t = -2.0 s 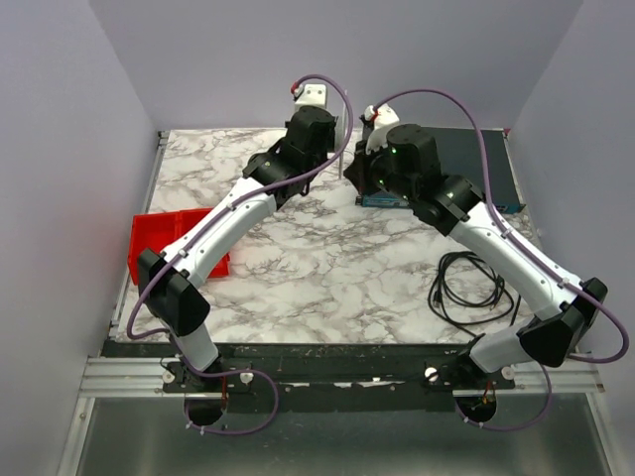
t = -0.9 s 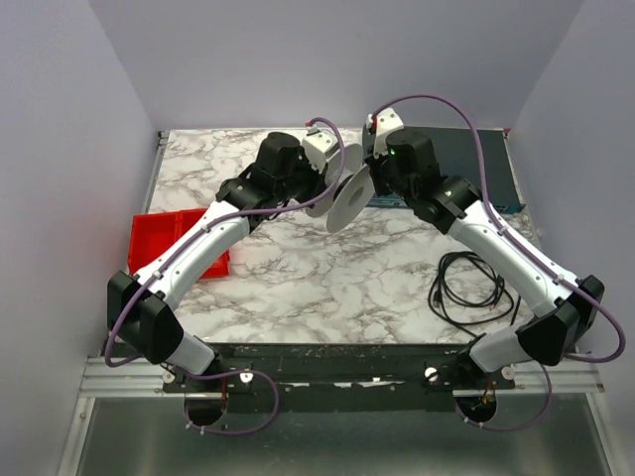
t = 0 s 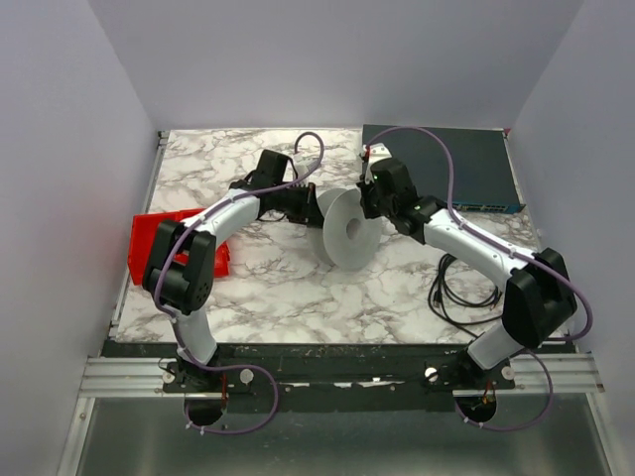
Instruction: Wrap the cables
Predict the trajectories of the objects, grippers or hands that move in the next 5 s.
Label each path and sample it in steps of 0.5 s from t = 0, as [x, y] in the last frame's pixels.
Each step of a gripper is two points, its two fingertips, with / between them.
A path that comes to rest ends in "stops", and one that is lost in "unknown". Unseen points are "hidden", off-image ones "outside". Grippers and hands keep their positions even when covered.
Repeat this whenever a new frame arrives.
white cable spool: [344, 227] [342, 228] [332, 240] [334, 245] [337, 250] [338, 254] [340, 247] [341, 240] [337, 238] stops
robot's left gripper: [328, 226]/[328, 226] [317, 231]/[330, 231] [292, 233]/[307, 231] [282, 229]/[301, 225] [288, 242]/[302, 238] [302, 257]/[310, 253] [309, 241]/[309, 241] [307, 222]/[308, 222] [283, 212]/[283, 212] [278, 228]/[292, 224] [298, 246]/[308, 239]
robot's right gripper: [361, 202]/[361, 202] [349, 198]/[350, 198] [342, 213]/[342, 213] [339, 221]/[339, 221] [340, 221]/[340, 221] [341, 221]/[341, 221] [350, 216]/[350, 216] [364, 211]/[364, 211] stops

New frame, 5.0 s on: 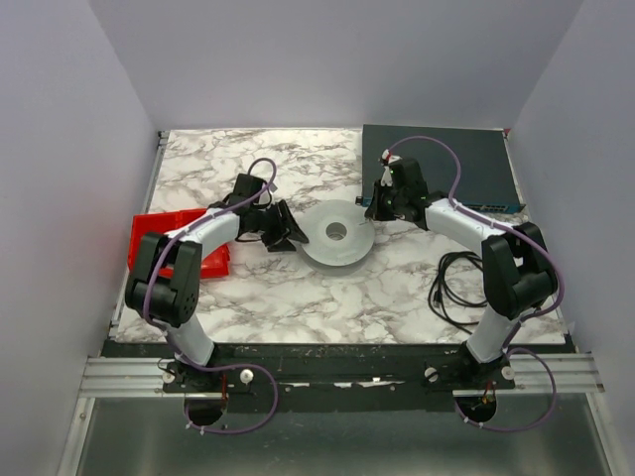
white cable spool: [336, 237] [339, 232] [337, 226] [335, 224] stops
robot's left gripper: [298, 247]/[308, 239] [309, 227]/[309, 227] [304, 215]/[304, 215] [302, 212]/[302, 212] [299, 212]/[300, 212] [298, 217]/[299, 217] [298, 216]/[299, 216] [298, 217]/[299, 216] [298, 217]/[299, 216] [298, 217]/[298, 217] [285, 220]/[298, 214]
robot's right gripper: [367, 214]/[367, 214] [370, 214]/[370, 214] [371, 214]/[371, 214] [375, 215]/[375, 215] [375, 231]/[375, 231] [359, 244]/[360, 245] [356, 244]/[359, 245] [356, 246]/[359, 248] [355, 250]/[360, 253] [359, 257]/[363, 259] [364, 253]/[370, 256]

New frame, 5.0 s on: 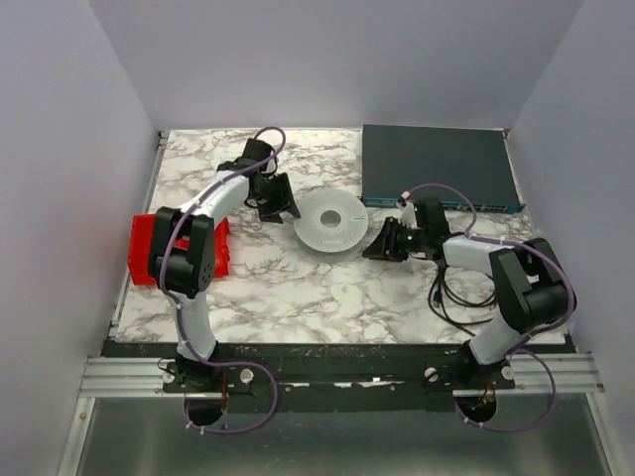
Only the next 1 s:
robot's left gripper: [284, 220]/[298, 214] [267, 200]/[296, 190] [264, 197]/[297, 197]
robot's right gripper: [364, 253]/[370, 255] [370, 222]/[381, 225] [378, 178]/[400, 181]

